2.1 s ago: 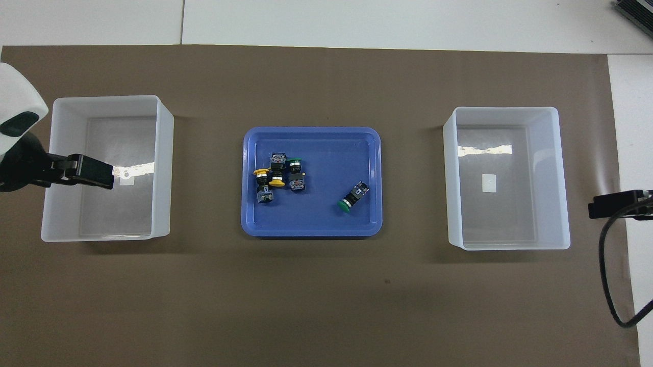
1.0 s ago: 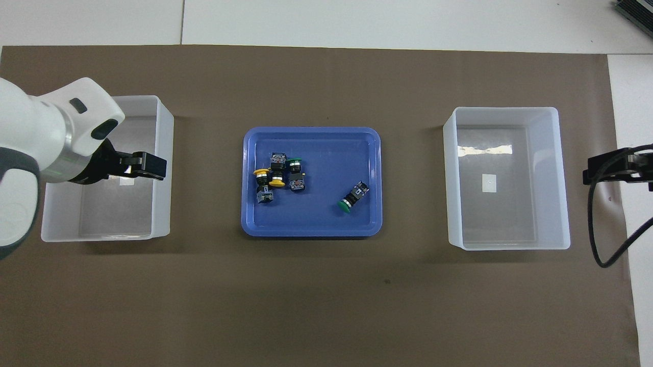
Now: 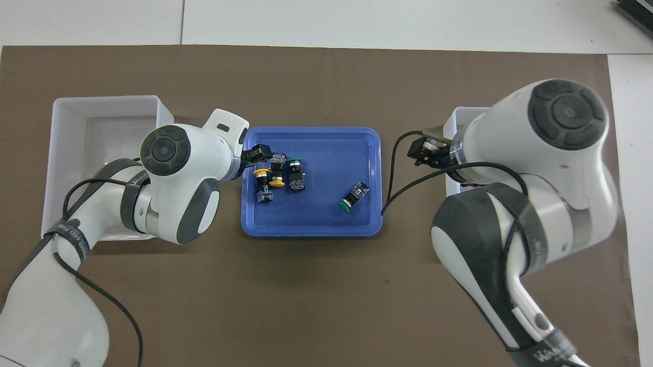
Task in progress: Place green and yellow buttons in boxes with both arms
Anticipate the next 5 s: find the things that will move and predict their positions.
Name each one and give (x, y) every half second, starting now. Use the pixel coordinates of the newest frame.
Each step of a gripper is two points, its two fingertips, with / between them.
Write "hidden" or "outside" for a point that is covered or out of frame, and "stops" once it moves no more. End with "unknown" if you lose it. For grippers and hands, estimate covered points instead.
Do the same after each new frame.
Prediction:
yellow button: (263, 186) (263, 186) (264, 187) (266, 190) (265, 186) (255, 172) (233, 153) (141, 130) (123, 141) (124, 156) (139, 159)
green button: (353, 197) (353, 197) (353, 197) (353, 197) (353, 197) (353, 197) (353, 197) (357, 182) (419, 171) (501, 163) (506, 166)
robot's left gripper: (259, 156)/(226, 170) (263, 162)/(241, 172) (267, 170)/(246, 180) (278, 177)/(258, 186) (273, 180)/(262, 185) (257, 159)/(247, 165) (199, 123)/(187, 129) (123, 123)/(110, 126) (123, 144)/(111, 146) (132, 150)/(115, 152) (139, 137)/(102, 141)
robot's right gripper: (465, 180)/(422, 161) (396, 194)/(368, 166) (358, 215)/(335, 188) (363, 216)/(338, 190) (361, 210)/(336, 184) (365, 206)/(341, 180) (358, 199)/(348, 188) (378, 176)/(368, 166) (502, 157)/(488, 152) (519, 157)/(506, 157) (515, 163)/(501, 165)

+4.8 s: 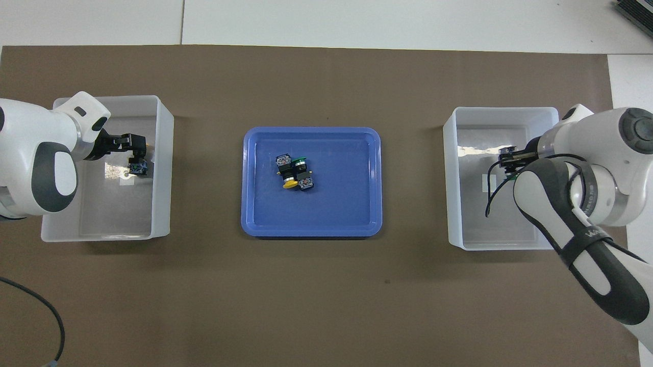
yellow button: (287, 171) (287, 171) (287, 171) (287, 171) (287, 171) (285, 172) (281, 170) (244, 139) (197, 118) (117, 125) (97, 142)
robot's left gripper: (139, 145)/(107, 148) (143, 123)/(104, 127) (228, 131)/(191, 143) (274, 158)/(244, 173) (290, 174)/(262, 188) (288, 178)/(267, 188) (281, 175)/(269, 181) (257, 153)/(244, 160) (181, 125)/(166, 132) (107, 132)/(91, 136) (106, 160)/(92, 164)
robot's right gripper: (515, 162)/(502, 163) (527, 155)/(497, 159) (551, 146)/(510, 149) (500, 161)/(458, 155) (478, 166)/(437, 160) (456, 168)/(416, 158) (400, 162)/(362, 155) (357, 162)/(321, 164) (324, 173)/(289, 180) (318, 180)/(291, 188) (310, 179)/(295, 183)

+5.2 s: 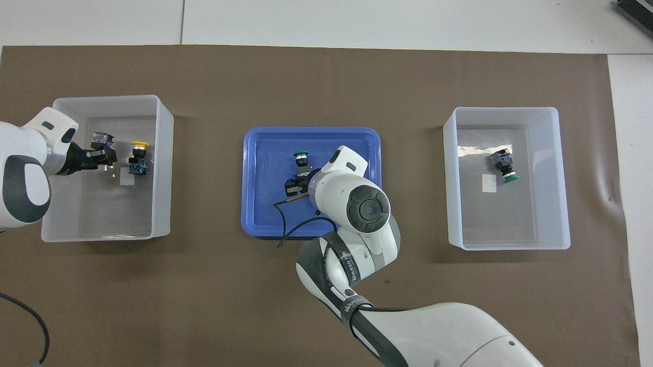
green button: (304, 168) (376, 131) (484, 144) (504, 164) (493, 178) (487, 188) stops
robot's left gripper: (107, 160)/(93, 164) (117, 144)/(80, 150) (143, 140)/(97, 144) (127, 151)/(74, 155) (103, 166)/(44, 170) (91, 172)/(33, 177) (59, 152)/(1, 157) (54, 132)/outside stops
robot's right gripper: (317, 172)/(302, 175) (397, 143)/(379, 145) (511, 162)/(493, 166) (509, 191)/(493, 194) (501, 192)/(485, 193) (502, 190)/(471, 190) (546, 165)/(502, 166) (609, 167)/(553, 168) (629, 171)/(570, 171) (643, 166)/(584, 163) (637, 171)/(579, 169)

